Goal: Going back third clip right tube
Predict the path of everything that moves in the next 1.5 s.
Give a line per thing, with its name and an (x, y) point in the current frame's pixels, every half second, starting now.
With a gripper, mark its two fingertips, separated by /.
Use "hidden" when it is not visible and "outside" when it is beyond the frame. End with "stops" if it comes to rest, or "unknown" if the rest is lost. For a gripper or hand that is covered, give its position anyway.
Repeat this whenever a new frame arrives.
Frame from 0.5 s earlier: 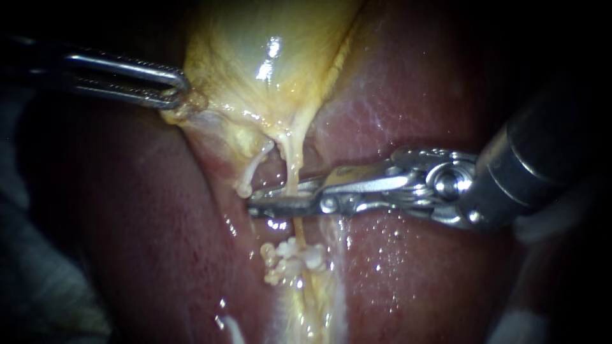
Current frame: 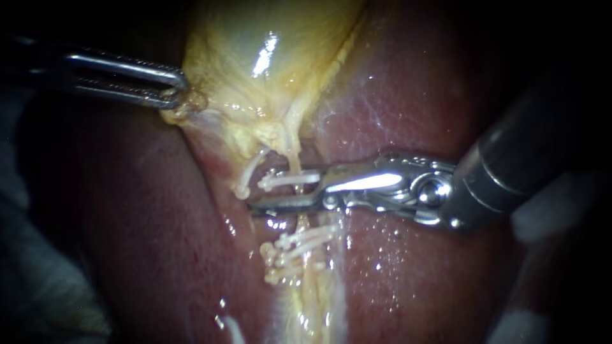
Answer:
left gripper: (186, 84)/(181, 101) (186, 83)/(180, 101) (185, 82)/(179, 99) (198, 94)/(190, 111)
right gripper: (262, 181)/(250, 207) (270, 161)/(266, 208) (327, 167)/(325, 227) (363, 162)/(363, 228)

